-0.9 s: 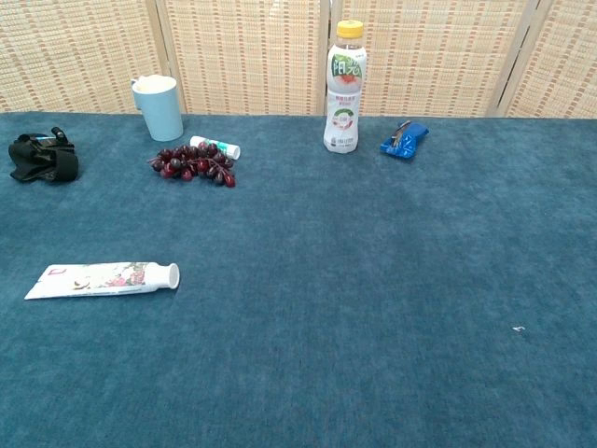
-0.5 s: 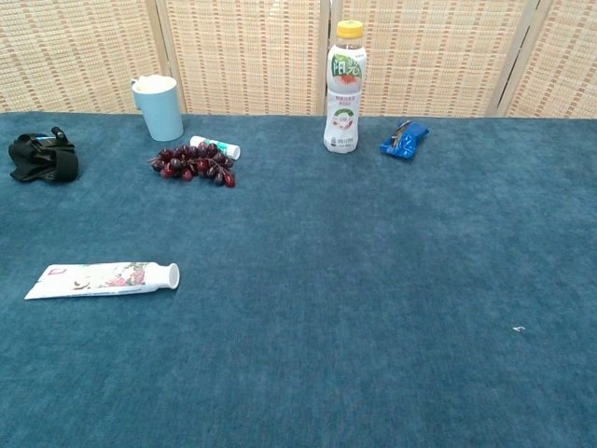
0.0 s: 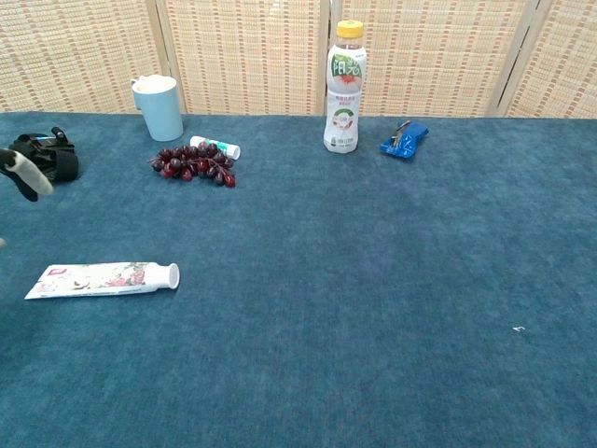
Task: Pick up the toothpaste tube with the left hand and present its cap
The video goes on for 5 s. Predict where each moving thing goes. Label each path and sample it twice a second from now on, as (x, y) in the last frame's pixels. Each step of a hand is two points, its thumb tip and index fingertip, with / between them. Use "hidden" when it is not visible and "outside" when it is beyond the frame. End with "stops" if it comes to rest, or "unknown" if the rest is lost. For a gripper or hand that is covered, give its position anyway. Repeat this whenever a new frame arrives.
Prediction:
white floral toothpaste tube: (104, 279) (104, 279) (104, 279) (105, 281) (106, 285) (104, 284) (94, 277) (93, 224) (131, 181) (167, 156) (177, 153)
left robot hand: (4, 244)/(49, 191) (84, 284)/(127, 229) (92, 294)/(130, 246) (99, 304)/(132, 262) (102, 309)/(130, 272) (104, 301)/(123, 274) (107, 286)/(116, 263) (107, 232)/(116, 207) (140, 189)/(148, 160) (176, 164)/(182, 132) (189, 160)/(193, 128)
right robot hand: outside outside outside outside outside outside outside outside outside (374, 155)/(300, 84) (316, 176)/(248, 113)

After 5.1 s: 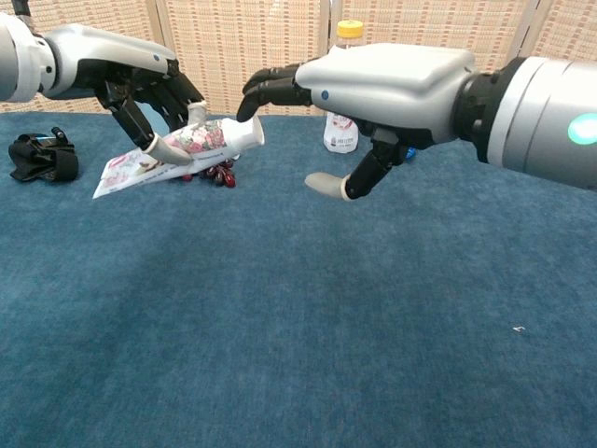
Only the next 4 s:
white floral toothpaste tube: (179, 153) (169, 153) (160, 147) (155, 148) (153, 143) (153, 145) (154, 169) (171, 219) (192, 238)
left robot hand: (190, 160)/(195, 128) (188, 157)/(193, 125) (183, 150)/(187, 122) (181, 152)/(184, 122) (181, 147)/(183, 116) (183, 148)/(186, 117) (181, 174)/(186, 145) (187, 223)/(194, 198) (151, 201)/(187, 182)
right robot hand: (307, 180)/(241, 119) (312, 188)/(249, 132) (317, 189)/(255, 134) (325, 185)/(266, 133) (324, 184)/(269, 133) (333, 178)/(280, 128) (394, 133)/(339, 76) (529, 85)/(469, 18) (595, 79)/(548, 12)

